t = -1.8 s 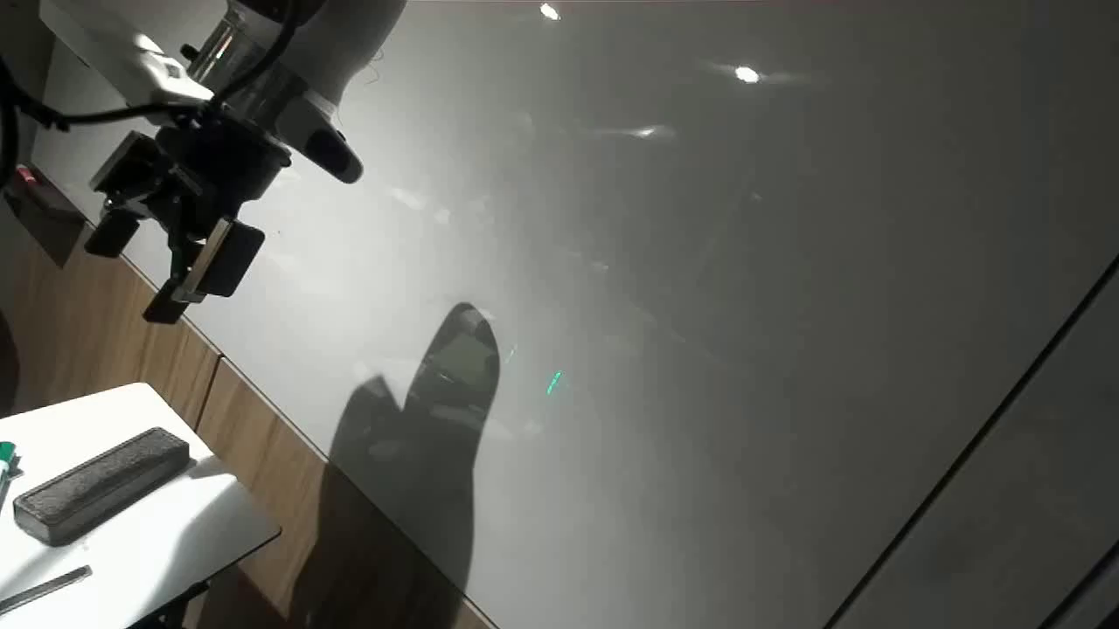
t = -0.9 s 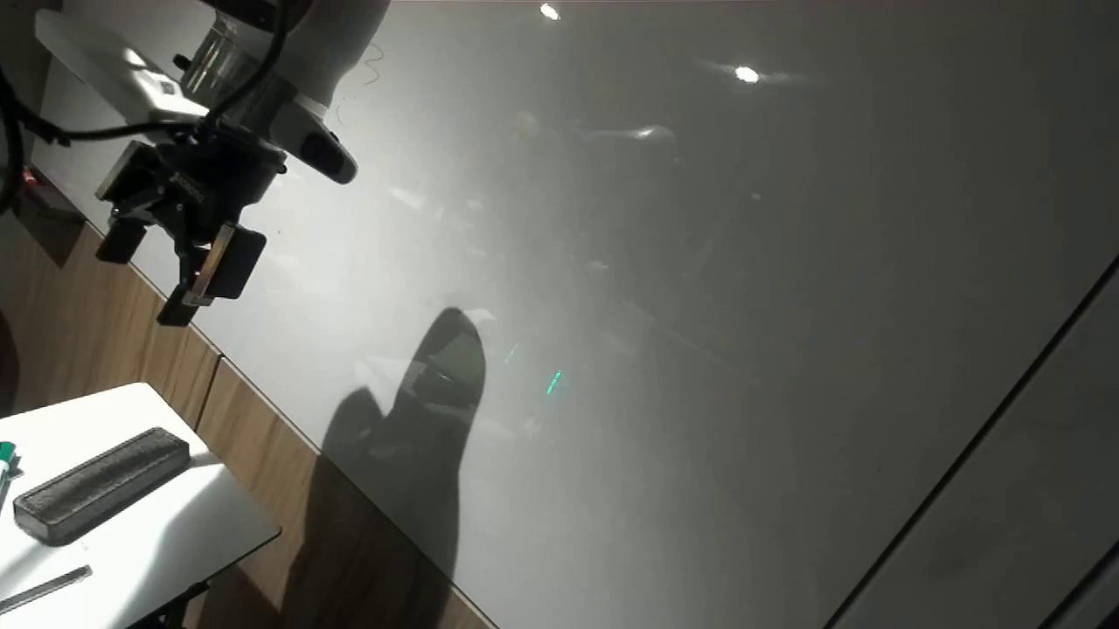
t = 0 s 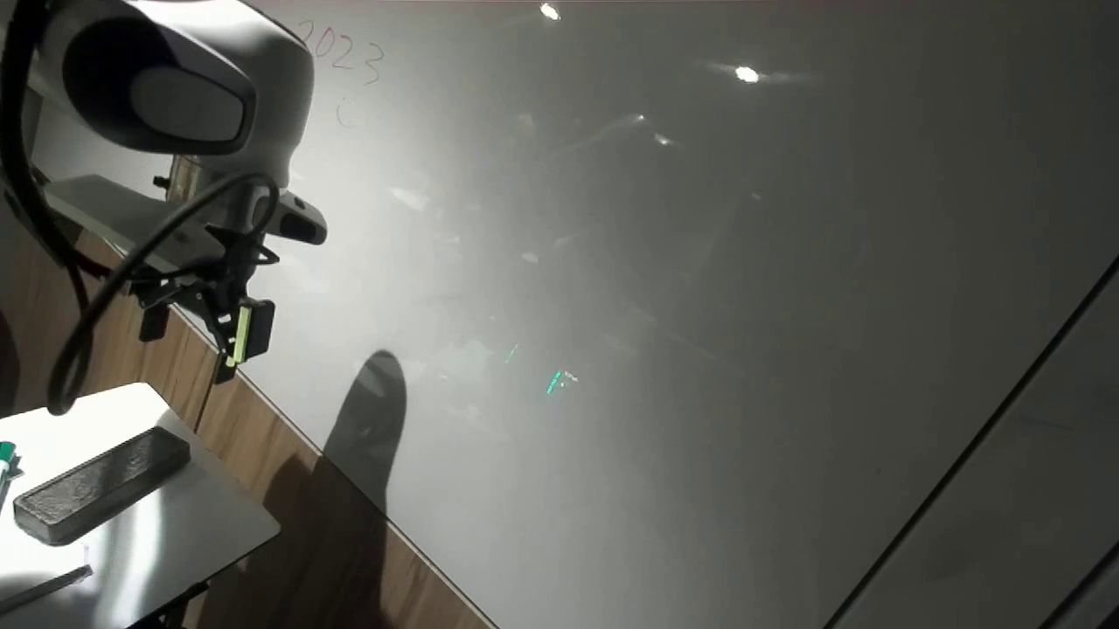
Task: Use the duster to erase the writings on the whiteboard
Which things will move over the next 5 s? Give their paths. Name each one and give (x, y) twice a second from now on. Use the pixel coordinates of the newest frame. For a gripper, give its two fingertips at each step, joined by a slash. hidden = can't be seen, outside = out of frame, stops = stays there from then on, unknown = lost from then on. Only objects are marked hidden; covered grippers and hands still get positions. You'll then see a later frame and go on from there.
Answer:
black rectangular duster: (101, 486) (101, 486) (101, 486) (104, 484) (118, 463) (156, 381) (235, 215) (279, 118) (290, 98) (313, 100) (336, 79)
gripper: (220, 379)/(153, 342) (183, 439)/(111, 404) (160, 472)/(88, 435) (132, 506)/(62, 468) (135, 486)/(92, 466) (185, 390)/(145, 374) (250, 225)/(215, 208) (303, 104)/(272, 88) (300, 107)/(272, 90) (326, 109)/(298, 94) (366, 108)/(338, 96)

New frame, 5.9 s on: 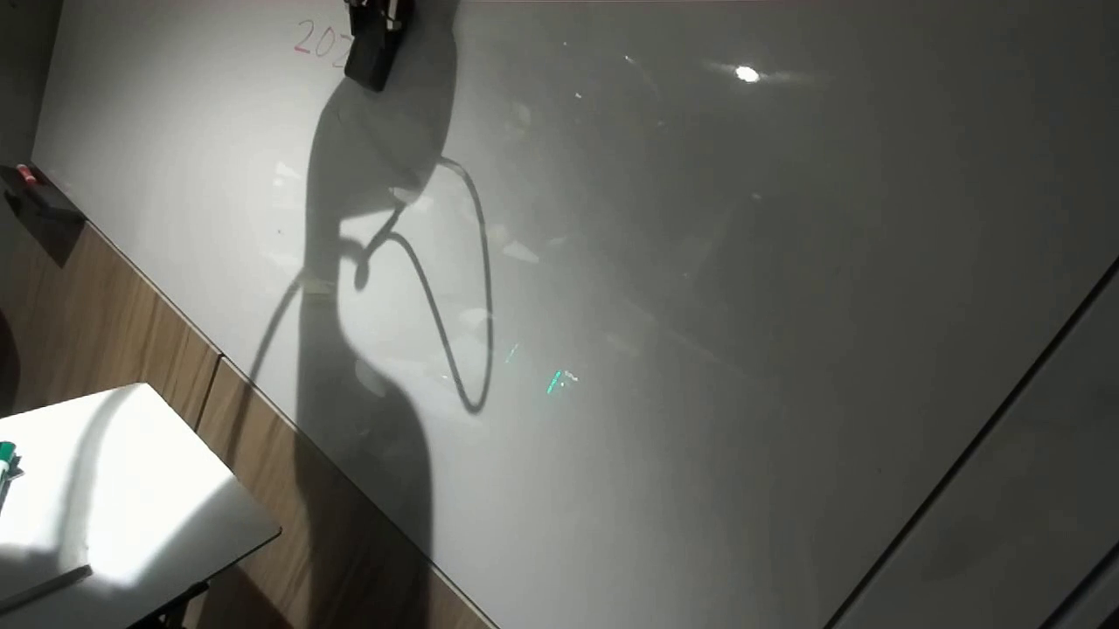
black rectangular duster: (376, 42) (307, 22) (256, 9) (261, 14) (287, 24) (319, 33) (360, 44) (390, 60) (395, 75) (374, 88) (347, 95)
gripper: (389, 50)/(361, 38) (318, 25)/(291, 12) (267, 9)/outside (272, 15)/(243, 4) (292, 27)/(265, 18) (331, 39)/(305, 32) (374, 50)/(349, 45) (407, 66)/(381, 62) (406, 90)/(380, 85) (383, 106)/(357, 100) (354, 116)/(329, 108)

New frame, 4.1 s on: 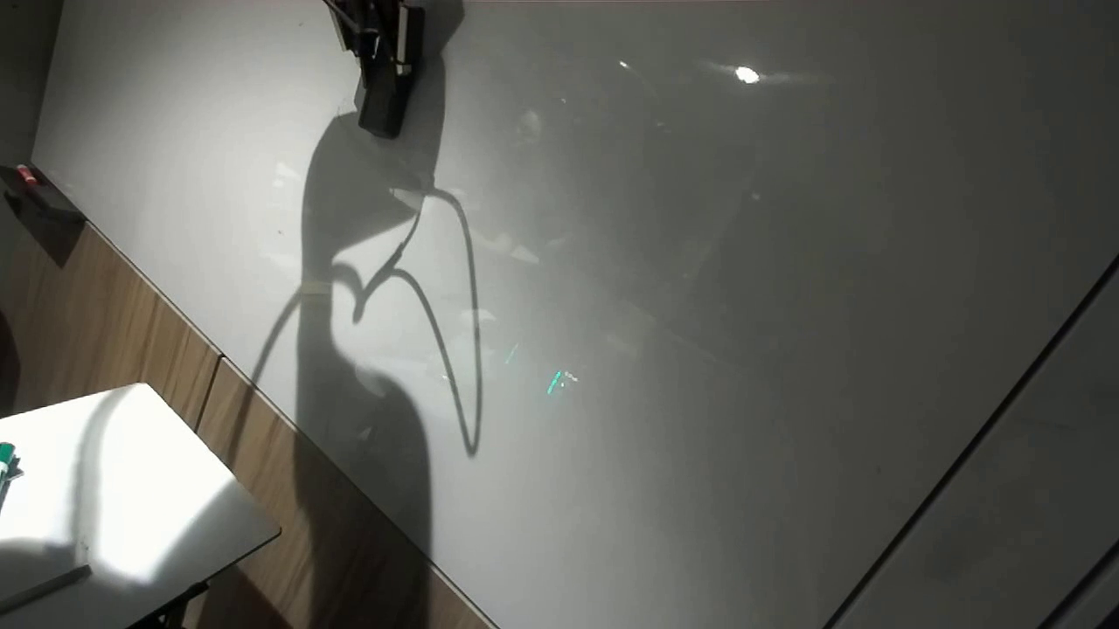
black rectangular duster: (392, 79) (367, 91) (340, 96) (321, 100) (318, 125) (278, 183) (182, 250) (142, 336) (117, 411) (105, 458) (131, 446)
gripper: (401, 94)/(374, 89) (376, 110)/(350, 103) (346, 116)/(321, 108) (331, 116)/(305, 109) (333, 124)/(307, 116) (290, 195)/(260, 182) (183, 269)/(145, 252) (165, 342)/(127, 323) (137, 427)/(98, 406) (121, 470)/(83, 448) (149, 453)/(110, 430)

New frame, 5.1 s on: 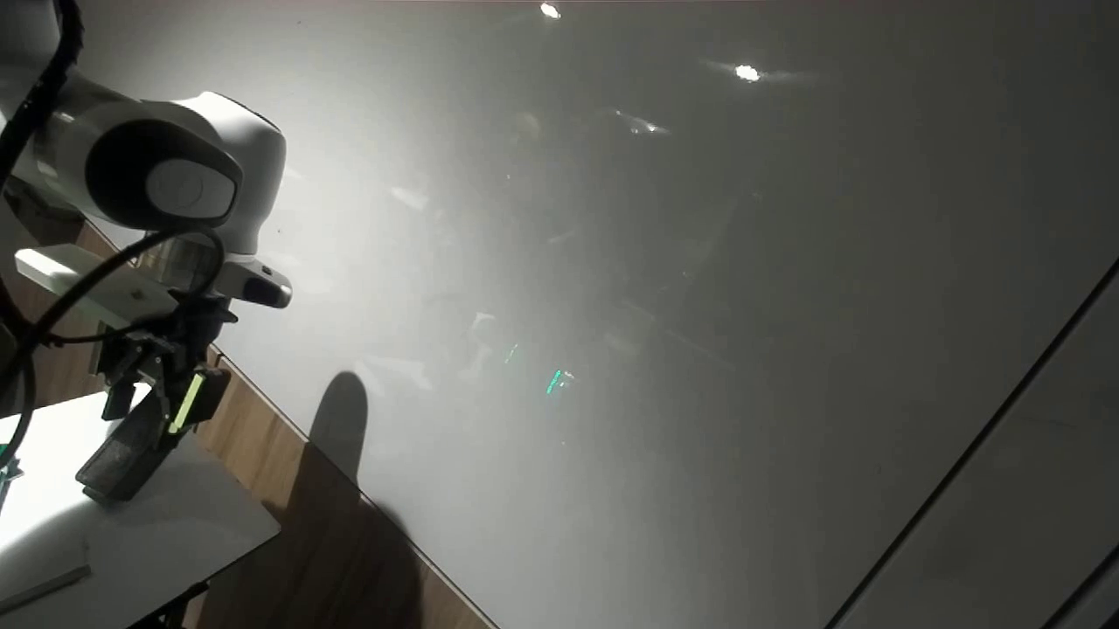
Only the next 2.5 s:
black rectangular duster: (142, 439) (163, 476) stops
gripper: (163, 449)/(116, 421) (177, 445)/(115, 409) (195, 409)/(136, 374) (213, 336)/(141, 308) (146, 281)/(55, 245) (137, 279)/(44, 243)

